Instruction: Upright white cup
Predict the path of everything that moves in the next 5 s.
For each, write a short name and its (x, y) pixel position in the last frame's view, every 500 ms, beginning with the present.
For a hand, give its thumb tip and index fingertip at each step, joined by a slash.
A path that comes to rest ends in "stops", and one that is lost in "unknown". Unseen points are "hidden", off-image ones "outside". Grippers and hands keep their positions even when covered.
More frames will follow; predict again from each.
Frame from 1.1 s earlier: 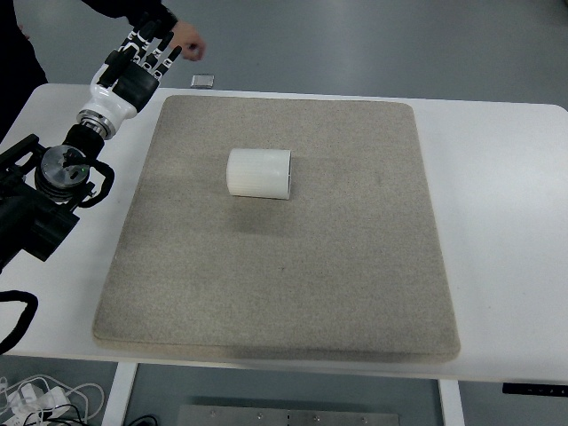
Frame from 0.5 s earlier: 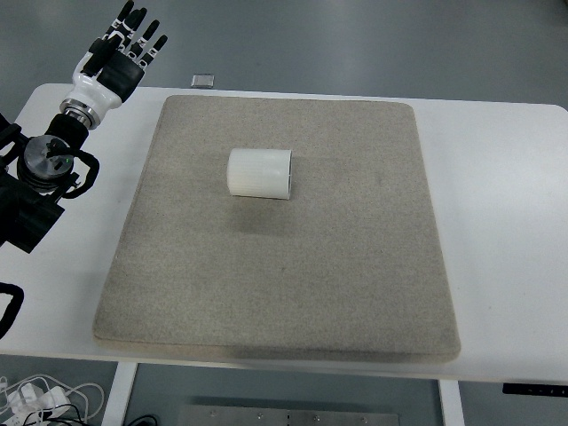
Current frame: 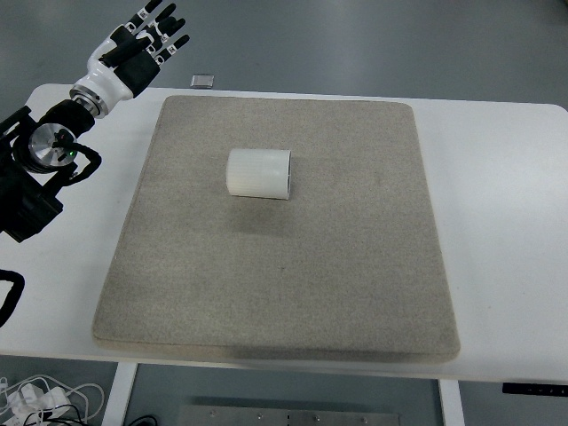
white cup: (259, 173) (259, 173) (259, 173) (259, 173) (259, 173) (256, 174) (263, 151) (284, 116) (284, 106) (267, 109) (264, 127)
left robot hand: (148, 41)/(161, 0) (256, 88)/(262, 25) (262, 165)/(293, 101) (260, 187)/(295, 130) (263, 196)/(297, 143) (263, 202)/(296, 154) (275, 177)/(302, 130) (296, 132)/(315, 82) (292, 116)/(304, 61) (271, 118)/(274, 58) (270, 138)/(270, 79)

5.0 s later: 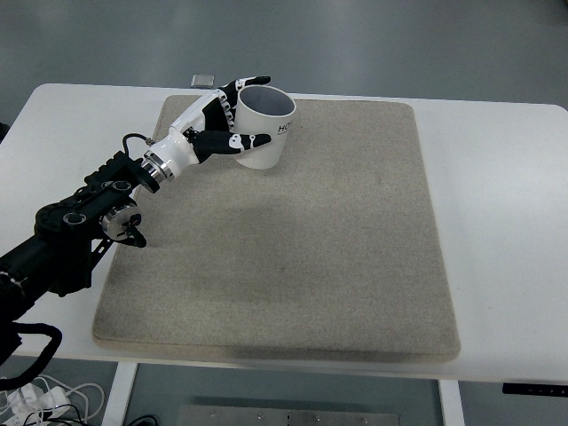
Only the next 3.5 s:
white cup: (264, 127) (263, 155) (262, 167) (264, 160) (276, 138) (283, 138) (275, 131) (267, 125)
left robot hand: (270, 138)/(270, 79) (270, 167)/(271, 111) (271, 172)/(270, 112) (272, 160)/(269, 92) (273, 142)/(270, 70) (277, 141)/(274, 68) (277, 135)/(275, 62) (275, 128)/(269, 56)

